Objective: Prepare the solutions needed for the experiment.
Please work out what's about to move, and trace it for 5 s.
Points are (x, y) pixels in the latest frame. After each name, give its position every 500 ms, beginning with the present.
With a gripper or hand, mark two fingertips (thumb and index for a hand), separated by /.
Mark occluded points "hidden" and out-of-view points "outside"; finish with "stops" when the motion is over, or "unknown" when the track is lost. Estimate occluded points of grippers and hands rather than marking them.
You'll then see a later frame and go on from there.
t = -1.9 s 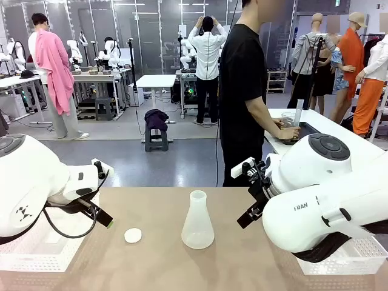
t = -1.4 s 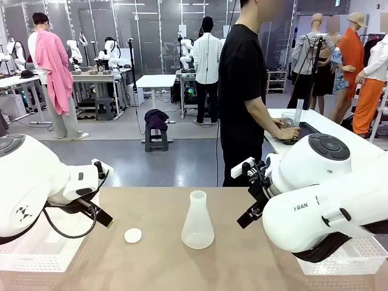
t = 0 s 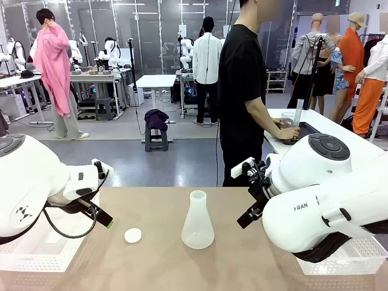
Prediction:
plastic graduated cylinder: (298, 117) (298, 117) (298, 117) hidden hidden (294, 116) (271, 113) (233, 113) (197, 114) (175, 122) (167, 134)
clear measuring beaker with handle: (289, 121) (289, 121) (289, 121) hidden hidden (288, 120) (279, 117) (252, 115) (227, 114) (215, 118) (212, 133)
hand on the left: (296, 128)/(300, 129) (296, 128)/(300, 129) (296, 128)/(300, 129) outside outside (291, 126)/(296, 128) (271, 121)/(276, 124) (233, 119)/(237, 123) (199, 118)/(201, 123) (179, 124)/(179, 132) (171, 136)/(169, 144)
hand on the right: (282, 119)/(284, 124) (282, 119)/(284, 124) (282, 119)/(284, 124) outside outside (279, 118)/(286, 122) (271, 114)/(283, 119) (247, 113)/(258, 120) (225, 111)/(235, 120) (212, 114)/(224, 122) (207, 127)/(220, 137)
robot's left gripper: (110, 226)/(90, 212) (110, 225)/(90, 212) (105, 196)/(83, 185) (88, 179)/(62, 167) (95, 172)/(76, 172) (74, 147)/(73, 172) (66, 133)/(77, 164) (75, 142)/(86, 173) stops
robot's right gripper: (263, 209)/(242, 224) (264, 209)/(243, 224) (279, 178)/(254, 192) (287, 158)/(259, 175) (272, 166)/(247, 169) (256, 169)/(247, 144) (240, 187)/(233, 155) (243, 177)/(239, 144) stops

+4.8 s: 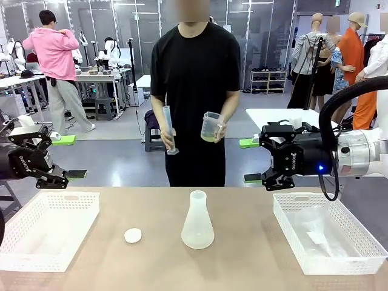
plastic graduated cylinder: (170, 130) (162, 139) (147, 152) (144, 157) (142, 159) (144, 161) (145, 162) (151, 163) (154, 167) (154, 169) (154, 171)
clear measuring beaker with handle: (212, 127) (212, 141) (206, 152) (204, 155) (207, 151) (209, 151) (210, 154) (215, 163) (217, 178) (215, 179) (214, 177)
hand on the left: (174, 132)/(173, 141) (167, 141)/(162, 149) (153, 154)/(147, 161) (150, 159)/(145, 165) (149, 161)/(144, 167) (151, 163)/(146, 169) (151, 165)/(147, 170) (158, 166)/(153, 171) (160, 171)/(154, 174) (161, 173)/(155, 177) (161, 174)/(156, 179)
hand on the right: (208, 122)/(218, 133) (206, 135)/(222, 144) (199, 145)/(218, 153) (198, 148)/(216, 156) (200, 145)/(219, 153) (199, 144)/(221, 151) (197, 146)/(223, 153) (201, 154)/(226, 161) (204, 170)/(230, 175) (202, 170)/(228, 175) (200, 169)/(227, 173)
robot's right gripper: (243, 178)/(239, 145) (259, 173)/(253, 142) (308, 161)/(290, 139) (315, 160)/(295, 139) (320, 169)/(297, 148) (328, 187)/(304, 166) (317, 186)/(298, 167) (318, 189)/(298, 170) (326, 201)/(306, 185) (326, 213)/(307, 199) (324, 219)/(305, 206)

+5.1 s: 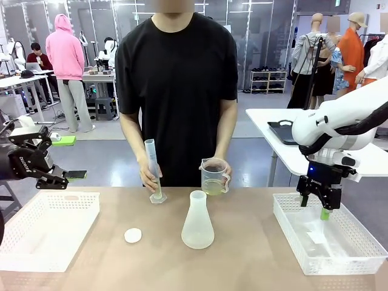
translucent plastic funnel: (314, 225) (314, 225) (315, 223) (315, 210) (315, 198) (315, 185) (318, 160) (319, 161) (313, 152) (267, 127) (227, 133)
robot's right gripper: (325, 220)/(306, 207) (325, 221)/(311, 212) (321, 221)/(314, 216) (319, 218)/(318, 218) (319, 214)/(318, 214) (325, 187)/(324, 186) (329, 162)/(328, 161) (330, 163)/(329, 162) (324, 154)/(323, 152) (277, 129)/(276, 128) (231, 133)/(229, 132)

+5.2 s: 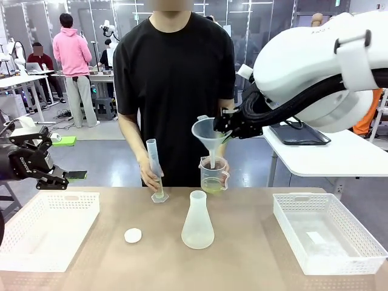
translucent plastic funnel: (210, 135) (208, 144) (207, 142) (202, 152) (199, 157) (197, 162) (195, 168) (195, 171) (194, 184) stops
robot's right gripper: (221, 139)/(219, 138) (216, 148)/(214, 148) (215, 147)/(213, 147) (210, 156)/(209, 156) (206, 161)/(204, 160) (205, 166)/(204, 166) (203, 171)/(201, 171) (204, 175)/(200, 174) (209, 177)/(199, 173) stops

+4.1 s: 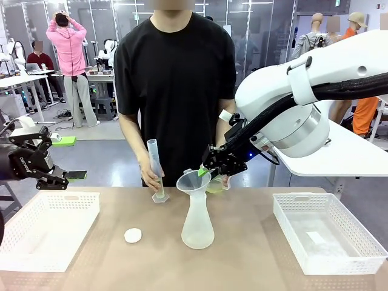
plastic graduated cylinder: (156, 171) (155, 171) (153, 172) (152, 172) (151, 172) (144, 170) (142, 165) (145, 165) stops
clear measuring beaker with handle: (215, 175) (216, 175) (216, 175) (217, 174) (219, 172) (232, 162) (239, 153) (236, 158) (233, 162) stops
hand on the left: (164, 175)/(159, 179) (162, 174)/(157, 179) (160, 174)/(155, 180) (159, 174)/(154, 180) (159, 174)/(153, 180) (151, 171)/(146, 179) (148, 158)/(144, 172) (153, 159)/(146, 173) (158, 160)/(147, 174) stops
hand on the right: (202, 167)/(229, 174) (202, 166)/(229, 174) (203, 166)/(229, 174) (204, 165)/(230, 172) (206, 162)/(233, 168) (217, 155)/(248, 159) (225, 144)/(253, 149) (226, 145)/(242, 151) (226, 145)/(232, 153) (225, 145)/(227, 152) (223, 145)/(226, 152)
robot's right gripper: (210, 177)/(200, 173) (209, 177)/(200, 173) (210, 177)/(200, 173) (212, 172)/(202, 167) (244, 165)/(235, 157) (274, 172)/(269, 160) (281, 168)/(282, 147) (281, 171)/(286, 140) stops

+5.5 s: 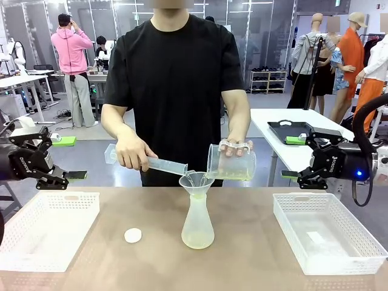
plastic graduated cylinder: (145, 162) (145, 161) (147, 158) (150, 154) (155, 154) (156, 156) (150, 156) (155, 156) (178, 155) (248, 148) (290, 176)
clear measuring beaker with handle: (231, 162) (229, 161) (225, 159) (220, 158) (222, 154) (230, 150) (229, 158) (231, 147) (243, 149) (302, 162) (326, 198)
hand on the left: (157, 158)/(145, 171) (158, 157)/(145, 169) (159, 155)/(146, 167) (163, 153)/(149, 163) (165, 151)/(154, 164) (161, 151)/(158, 167) (156, 156)/(152, 160) (161, 156)/(157, 159) (180, 152)/(182, 156) (244, 148)/(249, 154) (291, 169)/(296, 176)
hand on the right: (221, 144)/(223, 150) (218, 144)/(219, 150) (213, 142)/(212, 148) (208, 141)/(203, 148) (206, 145)/(216, 144) (212, 149)/(244, 143) (215, 150)/(244, 154) (216, 141)/(245, 142) (229, 142)/(255, 144) (285, 155)/(317, 147) (306, 189)/(343, 186)
robot's right gripper: (281, 172)/(286, 141) (281, 172)/(286, 141) (281, 172)/(286, 141) (281, 172)/(286, 141) (281, 172)/(286, 141) (281, 172)/(286, 141) (280, 173)/(284, 141) (265, 168)/(259, 140) (251, 168)/(234, 149) (251, 167)/(228, 151) (252, 167)/(230, 151)

